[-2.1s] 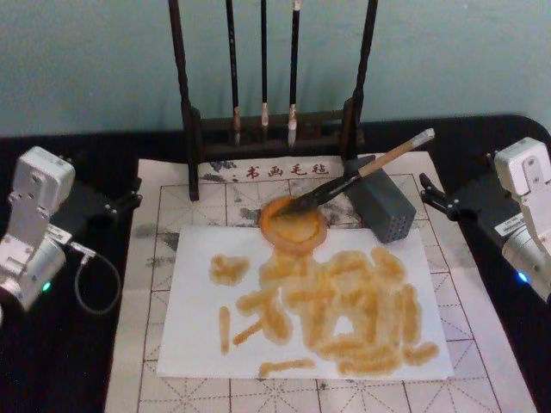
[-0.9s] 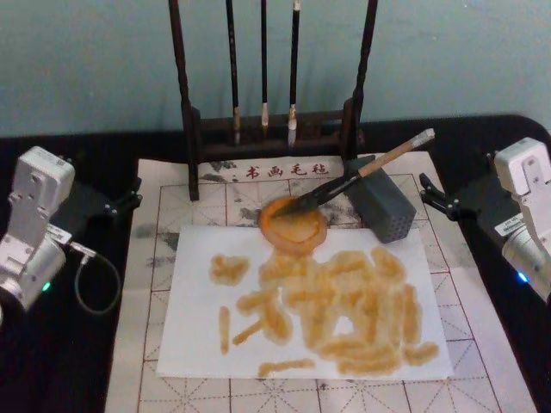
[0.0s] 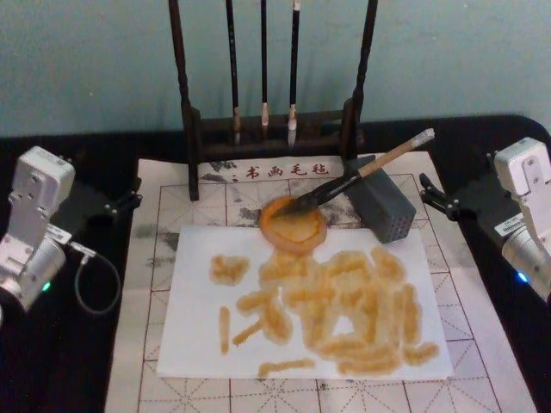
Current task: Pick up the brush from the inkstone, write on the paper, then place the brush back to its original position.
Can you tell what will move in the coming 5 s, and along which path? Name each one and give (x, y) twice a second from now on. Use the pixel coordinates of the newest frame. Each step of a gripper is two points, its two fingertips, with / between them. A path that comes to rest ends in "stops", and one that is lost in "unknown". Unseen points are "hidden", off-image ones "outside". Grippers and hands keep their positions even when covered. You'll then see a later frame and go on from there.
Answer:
robot's right gripper: (424, 175)/(474, 147) (418, 174)/(466, 152) (406, 159)/(444, 162) (396, 137)/(423, 158) (383, 130)/(409, 155) (381, 129)/(406, 156) (382, 128)/(405, 158) (382, 128)/(405, 158) (386, 133)/(401, 152) (392, 141)/(397, 147) (392, 141)/(397, 147)

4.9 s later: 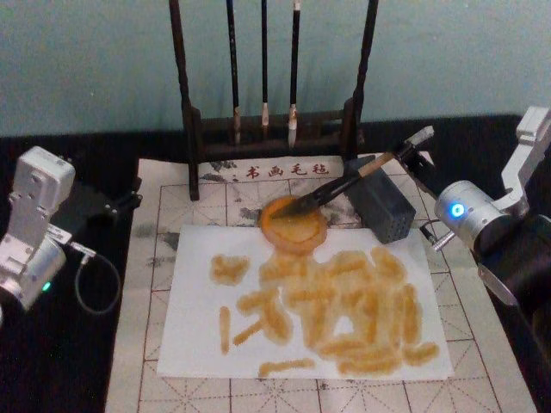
large wooden-handled calligraphy brush: (348, 179) (355, 168) (361, 157) (359, 144) (356, 132) (329, 146) (302, 161) (275, 176) (257, 176) (248, 178) (250, 179)
robot's right gripper: (392, 141)/(397, 147) (393, 129)/(398, 135) (399, 114)/(405, 118) (399, 96)/(406, 99) (382, 83)/(390, 85) (348, 110)/(355, 107) (310, 131)/(317, 125) (279, 130)/(286, 124) (256, 130)/(264, 124) (248, 133)/(256, 127) (249, 137)/(257, 131)

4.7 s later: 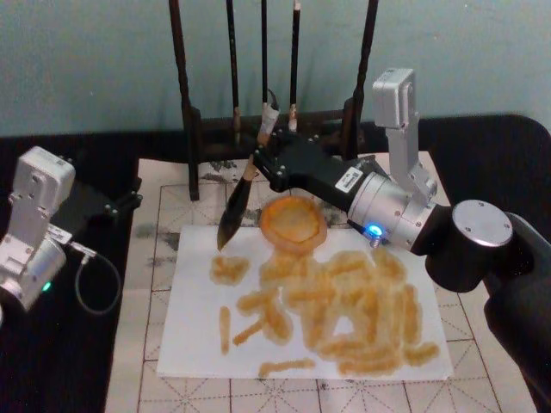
large wooden-handled calligraphy brush: (246, 179) (253, 179) (266, 181) (272, 174) (294, 161) (338, 137) (350, 154) (350, 156) (348, 164) (348, 168) (348, 172)
robot's right gripper: (247, 135)/(254, 129) (253, 137)/(260, 131) (264, 141)/(271, 133) (271, 143)/(279, 135) (297, 108)/(305, 101) (359, 90)/(367, 87) (377, 108)/(384, 109) (384, 112)/(390, 115) (381, 120)/(386, 124) (382, 127)/(388, 131) (387, 132)/(393, 137)

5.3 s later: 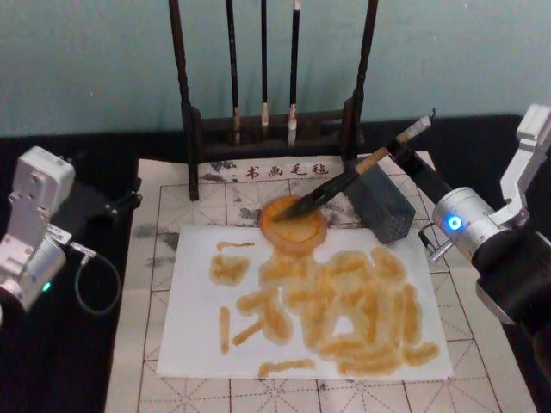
robot's right gripper: (388, 133)/(393, 138) (388, 133)/(393, 138) (383, 128)/(396, 140) (377, 123)/(402, 145) (376, 122)/(403, 146) (381, 127)/(408, 151) (391, 131)/(417, 156) (400, 152)/(425, 179) (388, 169)/(427, 179) (373, 194)/(425, 181) (374, 200)/(426, 183)

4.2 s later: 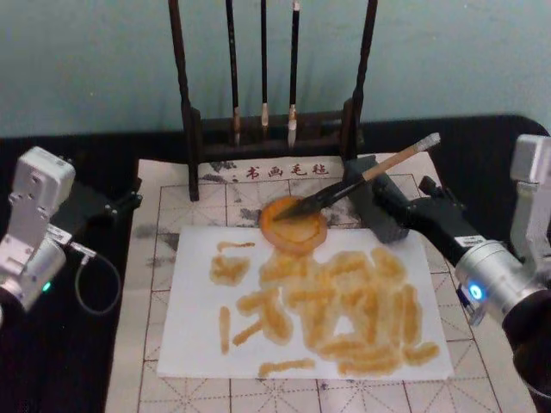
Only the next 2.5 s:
robot's right gripper: (378, 180)/(426, 179) (374, 199)/(426, 183) stops

